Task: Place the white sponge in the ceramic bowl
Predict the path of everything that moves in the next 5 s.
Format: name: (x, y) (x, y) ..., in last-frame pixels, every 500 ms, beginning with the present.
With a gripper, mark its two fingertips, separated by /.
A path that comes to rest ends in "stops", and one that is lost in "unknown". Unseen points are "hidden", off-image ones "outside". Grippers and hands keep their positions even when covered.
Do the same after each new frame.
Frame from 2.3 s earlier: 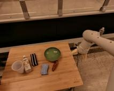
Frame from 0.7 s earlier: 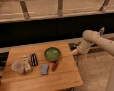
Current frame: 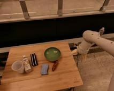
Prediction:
robot's right gripper: (71, 57)/(83, 62) (61, 63)/(73, 63) (59, 64)/(71, 63) (50, 65)/(62, 62) (45, 67)/(57, 63) (44, 68)/(57, 63) (39, 69)/(51, 64) (39, 70)/(51, 66) (38, 71)/(49, 68) (38, 72)/(48, 70) (42, 71)/(45, 70)

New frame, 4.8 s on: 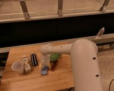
pale blue sponge: (45, 69) (42, 71) (43, 65) (43, 59) (43, 52) (44, 52) (50, 48) (52, 51) (52, 51) (53, 51) (55, 52)
robot's right gripper: (41, 71)/(47, 70) (43, 71)/(44, 71) (43, 70)/(43, 70) (42, 61)/(43, 61) (45, 51)/(46, 51) (46, 50)/(47, 50) (52, 47)/(53, 47) (53, 51)/(54, 51) (51, 51)/(56, 51) (48, 51)/(59, 50) (48, 51)/(59, 50)

